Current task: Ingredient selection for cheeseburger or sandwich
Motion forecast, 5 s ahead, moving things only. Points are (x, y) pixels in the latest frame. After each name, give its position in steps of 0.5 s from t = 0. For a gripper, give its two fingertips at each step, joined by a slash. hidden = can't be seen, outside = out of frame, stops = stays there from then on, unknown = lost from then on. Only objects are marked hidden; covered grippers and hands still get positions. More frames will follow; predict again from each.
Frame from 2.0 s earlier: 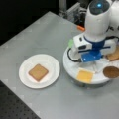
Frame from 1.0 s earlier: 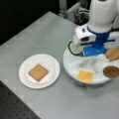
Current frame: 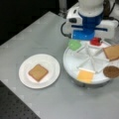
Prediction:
gripper: (80, 40)/(98, 42) (73, 29)/(89, 33) (68, 21)/(81, 25) (66, 20)/(78, 23) (64, 22)/(75, 24) (65, 28)/(75, 27) (66, 32)/(74, 30) (69, 35)/(76, 31) (70, 37)/(76, 32) (71, 39)/(76, 33) (72, 42)/(77, 36)

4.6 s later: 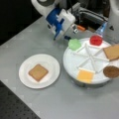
green lettuce leaf: (75, 44) (75, 44) (75, 44) (75, 44) (75, 44) (75, 44) (75, 44) (74, 44) (71, 42) (65, 39) (59, 40)
gripper: (71, 40)/(76, 33) (72, 42)/(77, 36) (72, 42)/(77, 36) (72, 43)/(77, 37) (72, 43)/(77, 37) (72, 43)/(77, 37) (73, 42)/(76, 39) (74, 41)/(74, 41) (71, 39)/(71, 39) (64, 36)/(65, 36) (59, 37)/(59, 37)

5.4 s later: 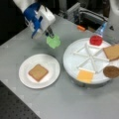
green lettuce leaf: (53, 41) (44, 49) (38, 57) (37, 62) (37, 65) (35, 68) (34, 69) (35, 69) (36, 69) (36, 69) (37, 70)
gripper: (53, 38)/(53, 38) (43, 45)/(43, 45) (37, 53)/(37, 53) (36, 59)/(36, 59) (36, 63)/(36, 63) (33, 65)/(34, 65) (33, 65)/(34, 65) (34, 65)/(34, 65) (35, 65)/(35, 65) stops

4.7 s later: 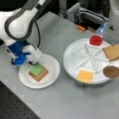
green lettuce leaf: (36, 69) (38, 71) (42, 74) (44, 76) stops
gripper: (35, 66)/(36, 66) (35, 66)/(36, 66) (34, 66)/(38, 66) (31, 65)/(40, 64) (33, 60)/(41, 59) (37, 55)/(47, 57) (48, 50)/(59, 57) (60, 45)/(73, 52) (69, 45)/(82, 52) (75, 48)/(89, 55) (77, 49)/(91, 56)

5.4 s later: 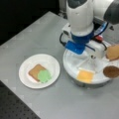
gripper: (78, 49)/(92, 57) (83, 50)/(96, 58) (83, 49)/(97, 57) (84, 48)/(97, 56) (83, 49)/(96, 57) (83, 50)/(97, 57) (85, 52)/(99, 59) (84, 53)/(98, 60) (84, 53)/(99, 60) (84, 53)/(99, 60) (84, 51)/(99, 58)

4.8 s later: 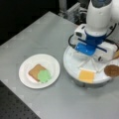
yellow cheese slice: (87, 76) (87, 76) (87, 76) (87, 76) (87, 76) (87, 76) (87, 76) (87, 77) (88, 77) (89, 77) (92, 77)
brown burger patty: (113, 71) (113, 71) (113, 71) (113, 71) (113, 71) (113, 71) (113, 71) (113, 70) (113, 70) (114, 69) (114, 67)
brown bread slice: (112, 52) (112, 52) (112, 52) (112, 52) (112, 52) (112, 52) (112, 52) (112, 51) (112, 51) (112, 50) (111, 48)
gripper: (84, 53)/(99, 60) (85, 48)/(99, 55) (85, 48)/(100, 55) (85, 52)/(99, 60) (85, 53)/(99, 60) (85, 54)/(99, 61) (84, 54)/(98, 61) (82, 53)/(96, 59) (82, 54)/(96, 60) (82, 54)/(96, 60) (81, 55)/(97, 60)

